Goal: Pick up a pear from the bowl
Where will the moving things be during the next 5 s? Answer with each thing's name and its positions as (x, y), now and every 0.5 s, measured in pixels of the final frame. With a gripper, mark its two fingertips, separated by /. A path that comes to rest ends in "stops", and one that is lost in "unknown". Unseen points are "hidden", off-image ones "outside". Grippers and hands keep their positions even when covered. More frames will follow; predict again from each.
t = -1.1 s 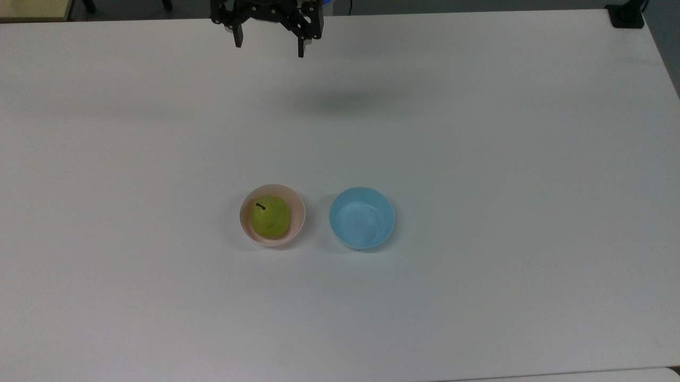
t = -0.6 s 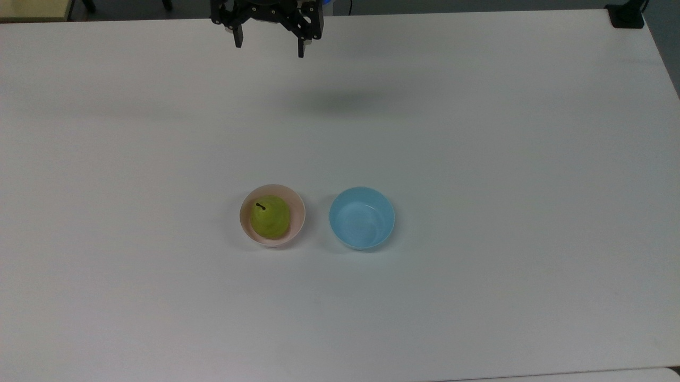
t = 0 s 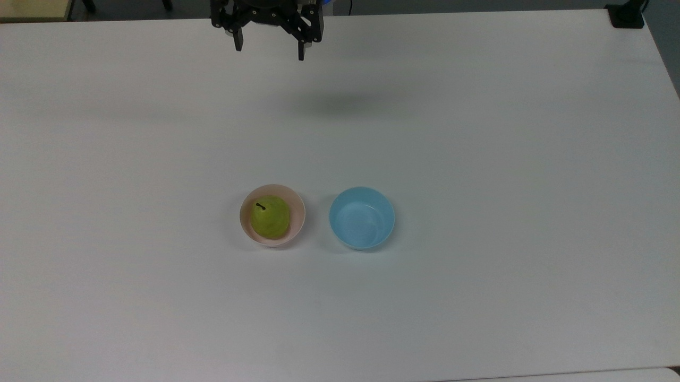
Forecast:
green pear: (270, 216) (270, 216) (270, 216) (270, 216) (268, 217) (267, 219) (250, 210) (215, 197) (162, 217) (156, 228) (158, 229)
gripper: (242, 47)/(298, 55) (238, 83)/(295, 90) (222, 149)/(277, 158) (223, 196)/(274, 202) (236, 212)/(283, 217) (249, 218)/(282, 221) (248, 210)/(284, 213) (188, 191)/(224, 196) (144, 215)/(179, 221) (137, 225)/(172, 231) (134, 221)/(186, 230)

